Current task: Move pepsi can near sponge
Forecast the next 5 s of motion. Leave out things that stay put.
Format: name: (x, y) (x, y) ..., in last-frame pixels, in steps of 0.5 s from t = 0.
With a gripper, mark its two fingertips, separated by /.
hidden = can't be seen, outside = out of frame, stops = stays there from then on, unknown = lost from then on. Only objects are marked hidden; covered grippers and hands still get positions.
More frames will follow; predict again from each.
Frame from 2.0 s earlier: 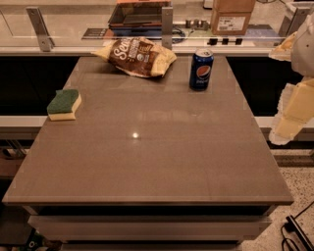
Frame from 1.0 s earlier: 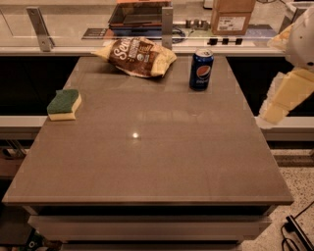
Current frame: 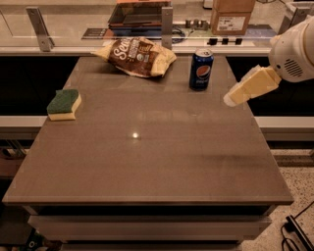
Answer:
robot gripper: (228, 101)/(271, 41) (216, 93)/(264, 45) (211, 89)/(261, 46) (209, 87)/(256, 48) (202, 84)/(248, 50) (196, 82)/(241, 52) (190, 80)/(235, 53) (189, 79)/(233, 55) (188, 77)/(232, 54) (187, 75)/(229, 52) (185, 73)/(226, 50)

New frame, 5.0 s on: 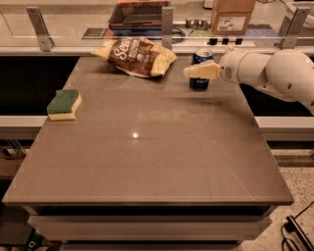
blue pepsi can: (201, 70) (202, 69) (201, 69) (200, 69) (192, 68) (182, 66) (167, 66) (146, 71) (128, 76) (114, 81) (102, 85)
robot gripper: (185, 73)/(226, 50) (189, 67)/(214, 52) (190, 65)/(209, 53) (189, 65)/(207, 53) (182, 64)/(199, 51) (172, 63)/(188, 48) (156, 63)/(173, 47) (133, 68)/(151, 52) (115, 73)/(133, 57) (100, 78)/(118, 60) (88, 84)/(105, 65)

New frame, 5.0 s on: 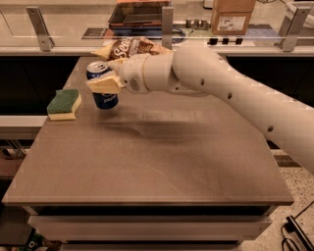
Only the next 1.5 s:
blue pepsi can: (102, 85) (95, 92) (92, 95) (91, 95)
robot gripper: (88, 84)/(105, 65) (80, 91)/(97, 71) (78, 94)/(94, 73) (76, 94)/(93, 73)

